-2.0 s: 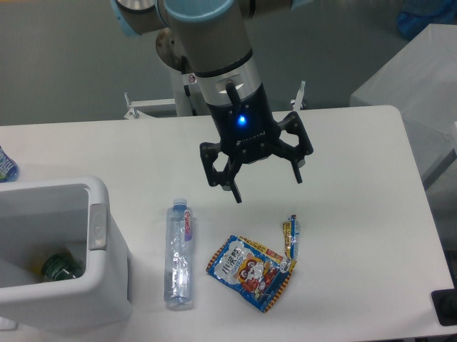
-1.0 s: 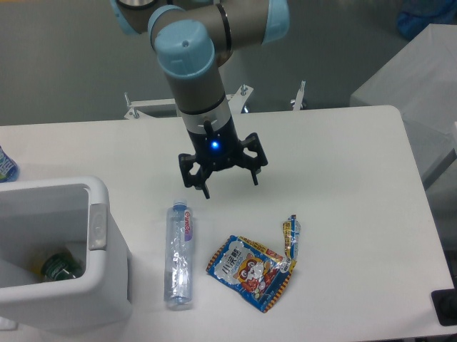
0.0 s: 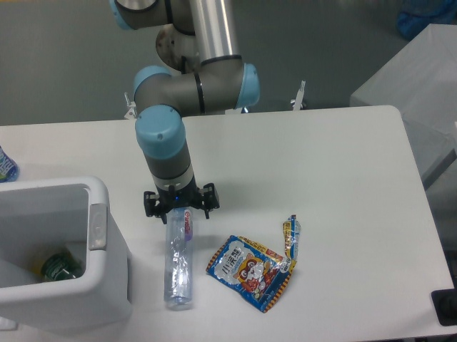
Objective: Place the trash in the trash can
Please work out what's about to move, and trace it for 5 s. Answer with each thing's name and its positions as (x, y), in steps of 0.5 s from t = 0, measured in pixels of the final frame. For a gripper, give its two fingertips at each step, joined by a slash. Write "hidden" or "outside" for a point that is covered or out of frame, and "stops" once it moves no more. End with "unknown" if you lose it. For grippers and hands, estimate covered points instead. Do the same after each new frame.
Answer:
clear plastic bottle: (179, 256) (179, 256) (179, 256) (179, 256) (180, 256) (181, 257) (182, 258) (184, 258) (197, 266) (219, 281) (240, 296)
gripper: (206, 216)/(167, 221) (200, 225)/(163, 228) (202, 232)/(164, 235) (203, 234)/(166, 237) (201, 235)/(168, 238) (203, 235)/(171, 238) (203, 236)/(171, 239) (201, 237)/(174, 240) (200, 238)/(175, 240) (205, 246)/(180, 249) (247, 278)/(213, 285)

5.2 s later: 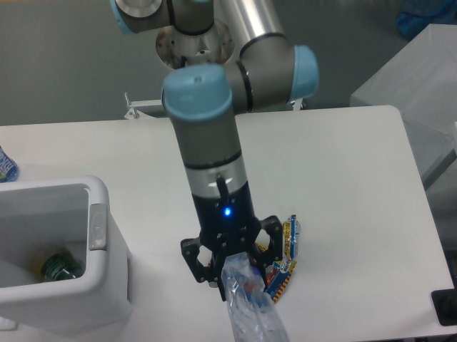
clear plastic bottle: (250, 303) (160, 288) (70, 273) (35, 264) (70, 264) stops
gripper: (264, 287)/(226, 297) (233, 270)/(187, 282) (98, 260)/(51, 264) (60, 252)/(14, 252) (63, 239)/outside (200, 227)/(143, 240) (288, 211)/(248, 232) (296, 229)/(265, 252) (293, 238)/(263, 260) (291, 242)/(263, 265) (286, 246)/(258, 269)

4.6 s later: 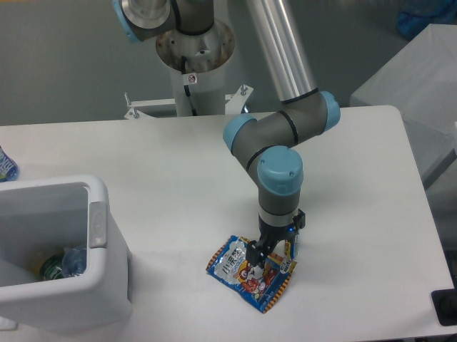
blue snack wrapper: (254, 270) (254, 270) (254, 270) (254, 272) (256, 272) (255, 273) (253, 273) (256, 273) (266, 278) (261, 281) (103, 253)
gripper: (291, 243)/(263, 266) (286, 247)/(258, 270) (283, 250)/(255, 273) (280, 254)/(253, 276) (277, 258)/(256, 274) (273, 260)/(258, 271) (269, 261)/(261, 267) (265, 261)/(264, 262) (288, 259)/(286, 260) (283, 252)/(280, 253) (128, 226)/(125, 226)

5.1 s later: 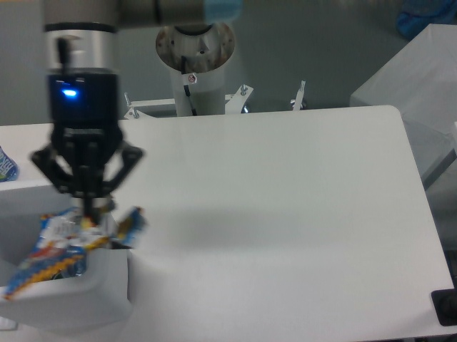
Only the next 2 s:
blue snack wrapper: (69, 247) (9, 239) (12, 249) (31, 256) (52, 263)
gripper: (85, 223)/(82, 223) (13, 228)/(11, 228) (22, 244)/(19, 244) (49, 231)/outside (146, 213)/(84, 212)

